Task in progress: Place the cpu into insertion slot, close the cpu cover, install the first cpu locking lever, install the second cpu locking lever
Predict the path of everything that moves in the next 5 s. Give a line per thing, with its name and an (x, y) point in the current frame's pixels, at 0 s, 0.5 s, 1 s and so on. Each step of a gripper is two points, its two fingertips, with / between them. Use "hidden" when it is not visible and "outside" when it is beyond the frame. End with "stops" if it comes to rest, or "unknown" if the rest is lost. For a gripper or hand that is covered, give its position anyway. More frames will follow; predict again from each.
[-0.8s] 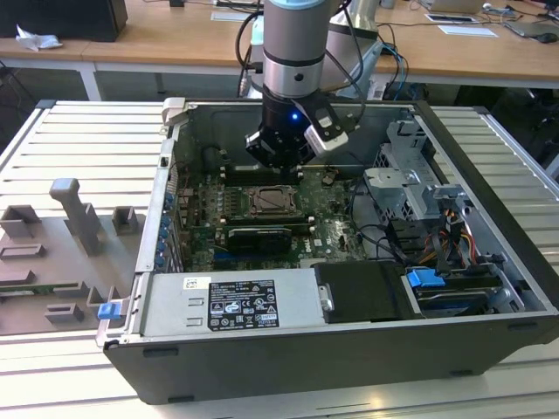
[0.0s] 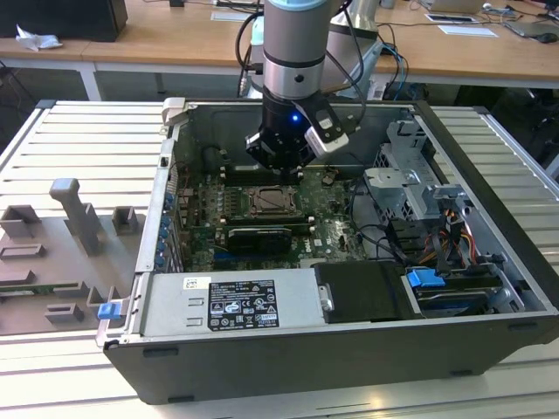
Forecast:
gripper: (284, 184)/(284, 184) (284, 185)/(284, 185) (285, 187)/(284, 188) (285, 189)/(285, 189) (285, 191)/(285, 191) (285, 193)/(285, 193) (286, 197)/(285, 197) (286, 198)/(285, 198) (286, 199)/(285, 199) (286, 200)/(285, 200) (282, 204)/(282, 204)

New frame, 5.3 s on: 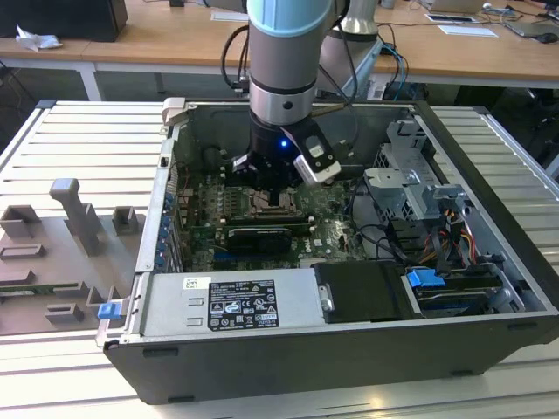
gripper: (276, 204)/(276, 204) (269, 205)/(269, 205) (269, 205)/(268, 205) (267, 205)/(267, 205) (262, 207)/(262, 207) (260, 211)/(260, 211) (255, 213)/(255, 213) (251, 214)/(251, 214) stops

